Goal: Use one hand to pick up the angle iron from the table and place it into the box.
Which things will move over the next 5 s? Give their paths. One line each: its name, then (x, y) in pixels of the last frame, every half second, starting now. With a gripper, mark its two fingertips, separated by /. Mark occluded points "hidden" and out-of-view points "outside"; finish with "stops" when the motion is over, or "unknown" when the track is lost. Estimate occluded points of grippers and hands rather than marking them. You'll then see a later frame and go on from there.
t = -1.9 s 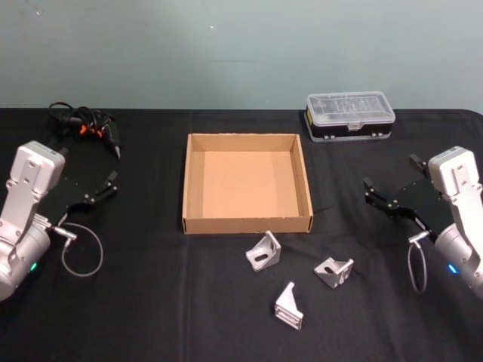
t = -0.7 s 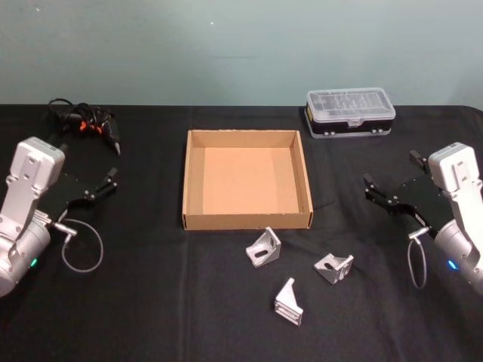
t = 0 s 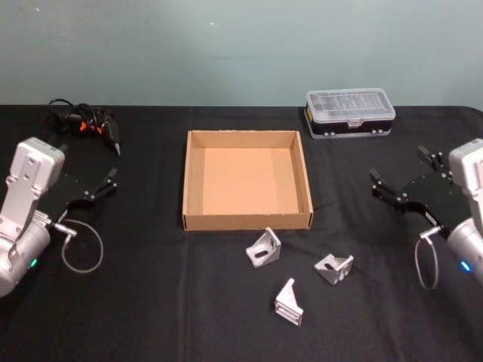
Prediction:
silver angle bracket: (334, 271) (334, 271) (334, 271) (334, 271) (334, 271) (334, 271) (334, 271) (334, 270) (335, 265) (330, 246) (314, 206)
robot's right gripper: (376, 175)/(420, 152) (380, 206)/(424, 181) (361, 260)/(400, 232) (336, 274)/(374, 245) (329, 278)/(366, 250) (325, 276)/(363, 251) (323, 278)/(361, 253) (327, 274)/(355, 255) (333, 270)/(350, 258) (333, 256)/(351, 243) (325, 206)/(343, 196)

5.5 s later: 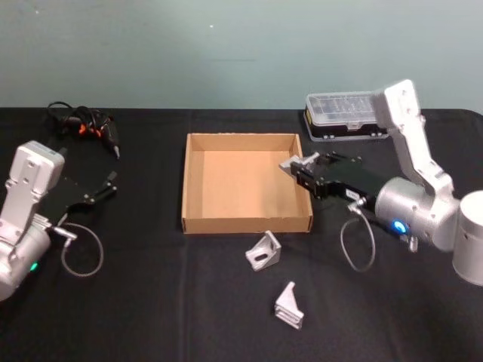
silver angle bracket: (299, 166) (285, 162) (270, 158) (270, 162) (268, 171) stops
robot's right gripper: (298, 165)/(315, 155) (268, 153)/(284, 143) (265, 161)/(280, 151) (264, 166)/(279, 156) (259, 169)/(284, 152) (256, 171)/(288, 150) (258, 171)/(290, 149) (265, 203)/(298, 177) (277, 240)/(311, 209) (270, 252)/(303, 219) (261, 263)/(293, 232)

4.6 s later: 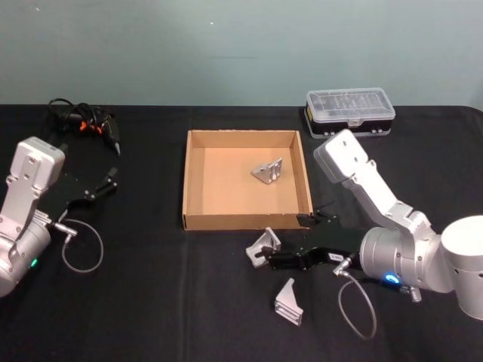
silver angle bracket: (264, 250) (264, 250) (264, 250) (264, 250) (264, 250) (264, 250) (263, 249) (259, 244) (258, 207) (253, 182) (244, 176)
robot's right gripper: (268, 254)/(300, 222) (259, 264)/(292, 234) (256, 264)/(289, 236) (253, 261)/(286, 234) (254, 257)/(288, 231) (258, 253)/(282, 234) (267, 247)/(276, 240) (270, 244)/(273, 242) (268, 200)/(271, 197) (269, 152)/(273, 150) (253, 166)/(256, 164)

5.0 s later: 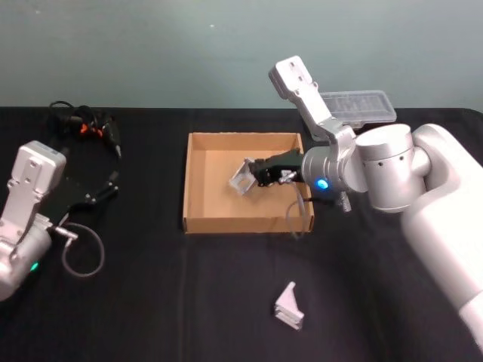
robot's right gripper: (253, 166)/(256, 164) (248, 173)/(251, 171) (243, 175)/(255, 168) (235, 180)/(262, 164) (235, 181)/(268, 160) (244, 207)/(277, 179) (279, 272)/(305, 233) (283, 301)/(303, 254) (276, 308)/(296, 261) (279, 317)/(298, 271) (280, 320)/(300, 275)

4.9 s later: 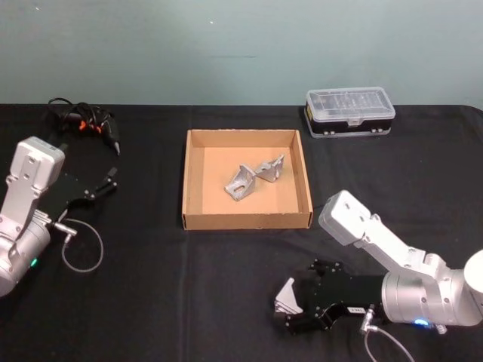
silver angle bracket: (288, 305) (288, 305) (288, 305) (288, 305) (288, 305) (287, 301) (285, 288) (278, 241) (257, 178) (236, 175) (232, 186)
robot's right gripper: (280, 319)/(300, 274) (281, 326)/(300, 281) (281, 331)/(301, 285) (281, 332)/(301, 287) (283, 324)/(297, 294) (290, 313)/(294, 304) (292, 308)/(294, 302) (281, 252)/(284, 247) (257, 190)/(261, 186) (238, 183)/(241, 180) (233, 191)/(236, 188)

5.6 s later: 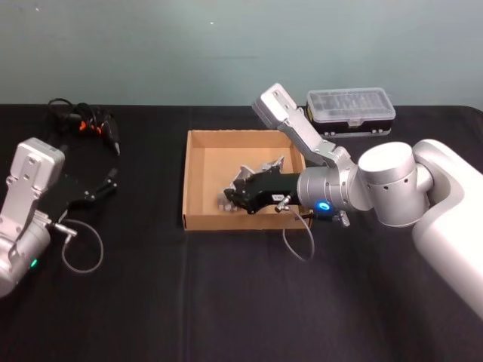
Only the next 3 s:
robot's right gripper: (230, 194)/(236, 187) (223, 200)/(242, 180) (220, 204)/(246, 176) (245, 179)/(280, 154) (274, 171)/(315, 151) stops

